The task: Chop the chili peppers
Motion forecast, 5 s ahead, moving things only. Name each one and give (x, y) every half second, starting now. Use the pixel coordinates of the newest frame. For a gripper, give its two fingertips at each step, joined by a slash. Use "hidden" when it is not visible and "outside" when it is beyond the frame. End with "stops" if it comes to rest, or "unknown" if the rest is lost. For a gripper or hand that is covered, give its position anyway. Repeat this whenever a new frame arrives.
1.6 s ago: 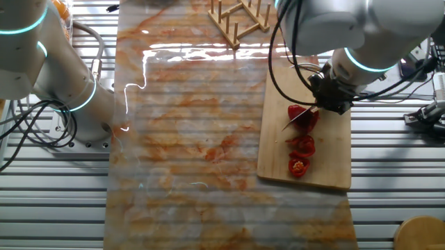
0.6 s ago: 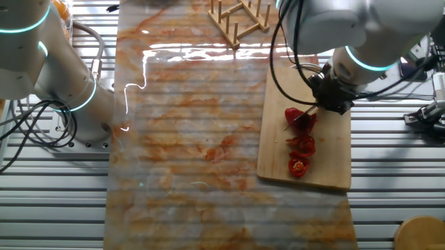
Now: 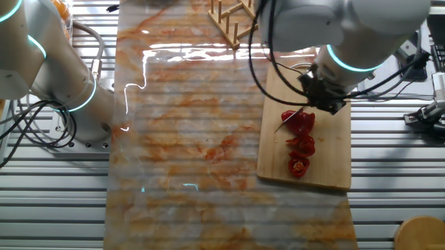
steel kitchen knife: (309, 104) (303, 110) (298, 116) (298, 120) (306, 116) stops
gripper: (311, 105)/(312, 105) (305, 110)/(306, 111) (299, 116)/(299, 116) (299, 120)/(299, 121) (306, 117)/(306, 117) stops

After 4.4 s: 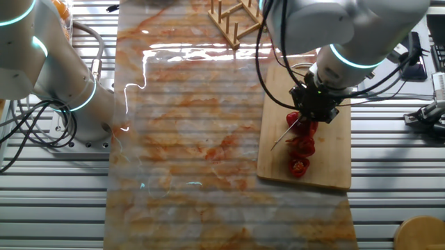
steel kitchen knife: (303, 117) (304, 115) (306, 114) (307, 112) (308, 110) (309, 109) (310, 107) (312, 106) (313, 104) (314, 103) (315, 101)
large red pepper piece: (302, 124) (302, 123) (303, 122) (303, 121) (304, 120) (305, 118) (305, 117) (306, 116) (306, 115) stops
red pepper ring slices: (302, 146) (301, 144) (300, 143) (300, 141) (299, 140) (299, 138) (298, 137) (297, 135) (297, 134) stops
red pepper slice with seeds: (299, 167) (298, 165) (298, 163) (297, 162) (296, 160) (296, 158) (295, 156) (295, 155) (294, 153) (293, 151) (293, 150)
wooden cutting board: (305, 125) (304, 123) (303, 122) (302, 120) (301, 118) (299, 117) (298, 115) (297, 114) (296, 112) (295, 110) (294, 109)
gripper: (303, 119)/(303, 119) (304, 118)/(305, 119) (305, 118)/(305, 119) (304, 118)/(305, 119) (304, 123)/(305, 123) (308, 118)/(308, 119) (309, 120)/(310, 120) (315, 124)/(315, 124) (324, 130)/(325, 130) (336, 137)/(337, 137) (347, 143)/(347, 143)

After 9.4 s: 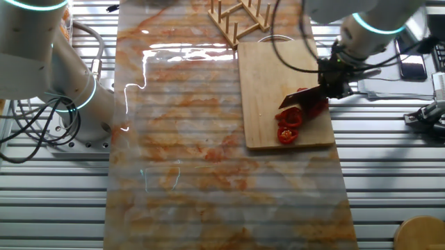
steel kitchen knife: (326, 87) (328, 88) (325, 92) (323, 94) (328, 93) (333, 92) (318, 98) (309, 100) (316, 97) (323, 94) (320, 94)
large red pepper piece: (312, 102) (313, 102) (312, 105) (311, 106) (315, 105) (318, 105) (304, 109) (295, 112) (301, 109) (308, 107) (306, 107)
red pepper ring slices: (290, 117) (290, 117) (289, 118) (289, 118) (290, 119) (292, 119) (284, 123) (278, 125) stops
red pepper slice with seeds: (287, 135) (287, 135) (286, 135) (286, 135) (286, 135) (286, 135) (284, 139) (282, 142) stops
gripper: (323, 97)/(323, 97) (324, 96)/(324, 96) (322, 100)/(322, 100) (322, 100)/(322, 100) (327, 98)/(328, 98) (330, 98)/(330, 98) (307, 105)/(308, 105) (313, 103)/(313, 103) (325, 98)/(325, 98) (322, 98)/(322, 99) (316, 100)/(316, 100)

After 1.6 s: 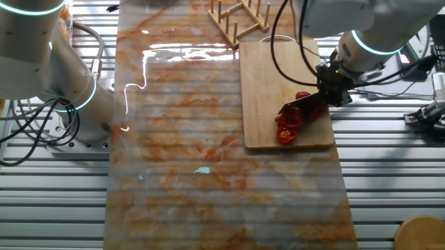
steel kitchen knife: (323, 94) (329, 93) (334, 92) (314, 99) (310, 99) (317, 96) (324, 93) (319, 95) (322, 94) (328, 93) (331, 91)
large red pepper piece: (311, 106) (316, 105) (319, 105) (300, 110) (296, 111) (303, 109) (309, 106) (305, 108) (308, 107) (313, 105) (315, 104)
red pepper ring slices: (289, 118) (291, 119) (292, 119) (282, 123) stops
gripper: (322, 100)/(322, 100) (327, 98)/(328, 98) (330, 98)/(330, 98) (307, 105)/(308, 105) (313, 103)/(313, 103) (325, 98)/(325, 98) (322, 98)/(322, 99) (316, 100)/(316, 100) (315, 101)/(315, 101) (325, 99)/(325, 99) (328, 97)/(328, 97)

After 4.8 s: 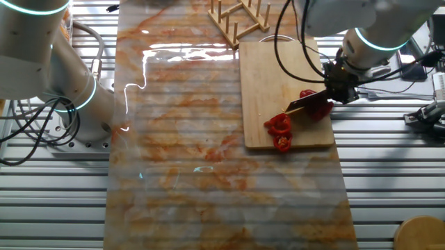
steel kitchen knife: (331, 92) (330, 89) (328, 88) (323, 91) (325, 90) (328, 89) (330, 88) (331, 89) (332, 89) (337, 87) (342, 86)
gripper: (329, 97)/(330, 98) (329, 96)/(329, 96) (323, 96)/(323, 96) (322, 99)/(322, 99) (324, 96)/(324, 96) (326, 94)/(326, 94) (326, 95)/(326, 95) (327, 94)/(327, 94) (330, 94)/(331, 94) (336, 92)/(336, 92) (341, 91)/(341, 91)

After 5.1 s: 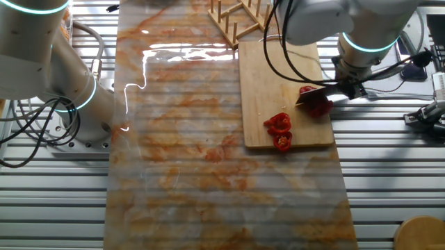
steel kitchen knife: (343, 86) (352, 83) (349, 84) (342, 87) (334, 86) (329, 90) (327, 90) (318, 93) (315, 93) (320, 87) (328, 78)
gripper: (343, 91)/(343, 92) (349, 89)/(349, 89) (346, 89)/(346, 89) (339, 93)/(339, 93) (332, 91)/(332, 91) (327, 96)/(328, 96) (327, 95)/(327, 96) (319, 98)/(319, 99) (314, 97)/(314, 97) (319, 94)/(319, 94) (330, 79)/(330, 79)

